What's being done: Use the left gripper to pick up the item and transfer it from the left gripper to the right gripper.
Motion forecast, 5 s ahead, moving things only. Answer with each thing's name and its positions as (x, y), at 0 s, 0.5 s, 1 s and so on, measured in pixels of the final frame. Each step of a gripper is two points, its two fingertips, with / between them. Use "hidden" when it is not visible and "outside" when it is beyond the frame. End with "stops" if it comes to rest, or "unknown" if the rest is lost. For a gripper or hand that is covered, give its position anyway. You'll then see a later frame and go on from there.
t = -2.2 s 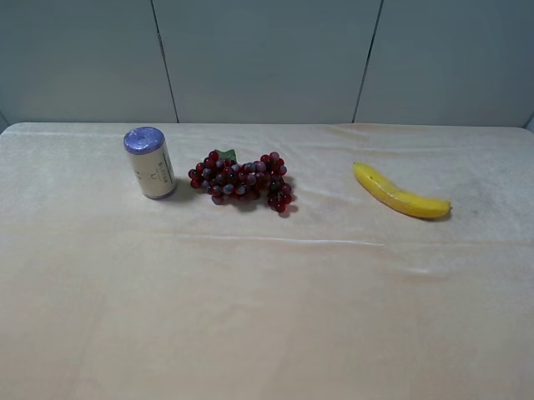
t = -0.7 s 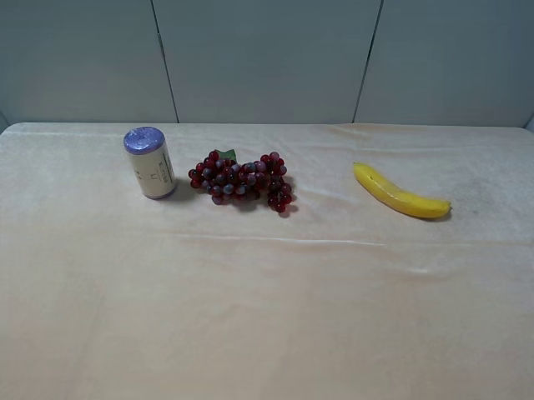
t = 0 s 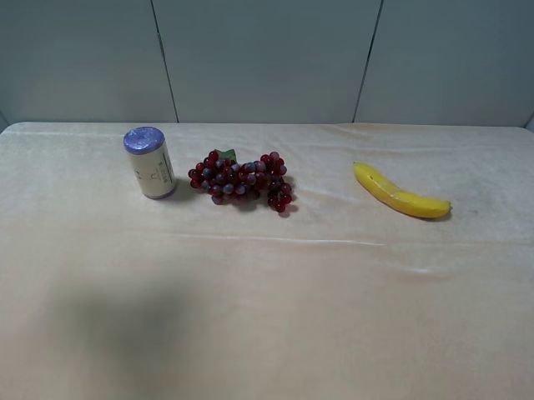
white roll with purple ends: (150, 162) (150, 162) (150, 162) (150, 162) (150, 152) (151, 110) (151, 67) (237, 101) (323, 143) (355, 164) (358, 162)
left gripper: outside (21, 128)/(100, 131) (79, 141)/(145, 149) (115, 161)/(173, 171) (124, 157)/(172, 164) (125, 117)/(171, 117) (127, 77)/(170, 71) (209, 111)/(256, 102) (291, 154)/(341, 142) (324, 180)/(372, 160) (327, 179)/(374, 158)
right gripper: outside outside outside outside outside outside outside outside outside (492, 239)/(532, 166) (404, 209)/(458, 141)

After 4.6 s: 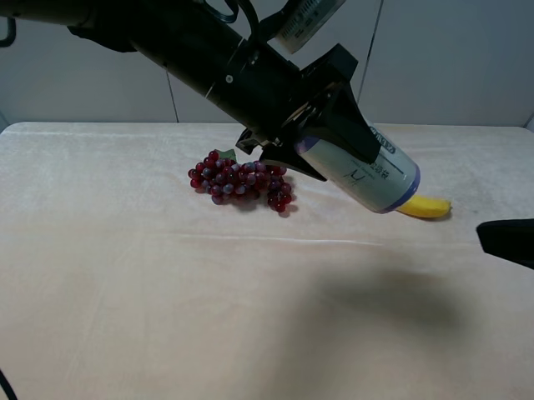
left gripper: (325, 179)/(374, 159) (327, 178)/(375, 158) (327, 178)/(375, 157) (327, 177)/(375, 157) (324, 177)/(385, 150) (316, 171)/(392, 136) (308, 162)/(391, 122) outside outside outside outside
right gripper: (479, 237)/(532, 162) (393, 205)/(448, 138) (347, 203)/(400, 138) (342, 201)/(385, 147) (344, 202)/(384, 151) stops

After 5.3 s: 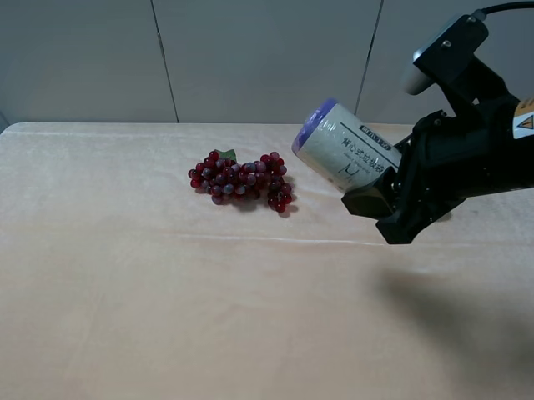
white roll with purple ends: (356, 154) (357, 157) (365, 165) (355, 204) (354, 230) (350, 235) (353, 243) stops
right gripper: (345, 204)/(385, 152) (345, 207)/(386, 158) (354, 212)/(395, 171) (349, 241)/(381, 208) (345, 258)/(373, 230) (340, 260)/(370, 230) (342, 258)/(378, 223) (395, 229)/(437, 187) (446, 202)/(495, 152) outside outside

